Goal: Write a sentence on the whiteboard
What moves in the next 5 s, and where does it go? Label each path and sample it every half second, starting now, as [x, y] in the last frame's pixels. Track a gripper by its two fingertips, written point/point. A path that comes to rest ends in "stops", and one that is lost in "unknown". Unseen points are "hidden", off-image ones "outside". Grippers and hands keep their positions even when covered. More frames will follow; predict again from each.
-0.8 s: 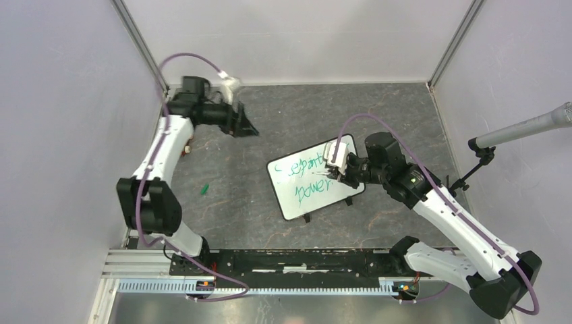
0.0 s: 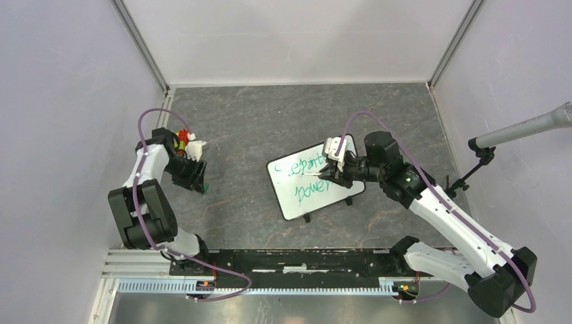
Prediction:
green marker cap: [205, 190] hidden hidden [219, 160] [256, 173] [271, 183] [273, 182] [273, 185] stops
white marker pen: [320, 174] [319, 175] [319, 175] [317, 165] [309, 168] [303, 174] [301, 178] [301, 180] stops
robot's left gripper: [194, 189]/[203, 192] [199, 191]/[205, 193] [204, 191]/[205, 191] [214, 160]/[215, 161] [252, 174]/[252, 176] [265, 184]/[265, 185] [267, 183]/[268, 184] [268, 186]/[268, 188] stops
robot's right gripper: [319, 175]/[320, 172] [318, 175]/[319, 173] [318, 175]/[319, 172] [317, 165]/[317, 163] [307, 169]/[307, 167] [303, 176]/[303, 174] [301, 180]/[301, 178] [301, 180]/[301, 179] [302, 184]/[302, 182] stops

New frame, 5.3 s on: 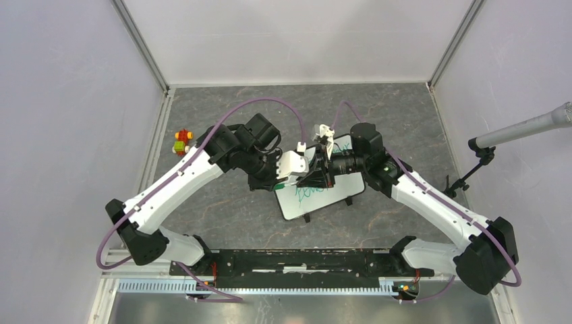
green marker cap: [279, 186] [281, 185] [282, 173] [284, 175] [285, 179] [283, 170] [237, 145] [220, 168] [215, 185] [216, 192] [216, 192]
white marker pen: [298, 182] [299, 181] [305, 170] [305, 172] [306, 175] [304, 166] [253, 132] [231, 159] [226, 177] stops
robot's left gripper: [273, 187]/[273, 189] [275, 186]/[276, 188] [268, 158]/[273, 177] [283, 176]/[284, 182] [287, 185]/[287, 185] [286, 177]/[286, 177] [241, 147]/[241, 147] [215, 178]/[215, 178] [214, 190]/[216, 190] [212, 194]/[217, 196] [202, 158]/[220, 165]
robot's right gripper: [296, 184]/[296, 182] [295, 184]/[295, 182] [300, 171]/[300, 170] [299, 174]/[299, 172] [298, 178]/[298, 176] [301, 173]/[301, 168] [324, 150]/[331, 128] [333, 167]/[344, 145] [336, 170]/[347, 148] [336, 169]/[348, 148] [341, 157]/[356, 136]

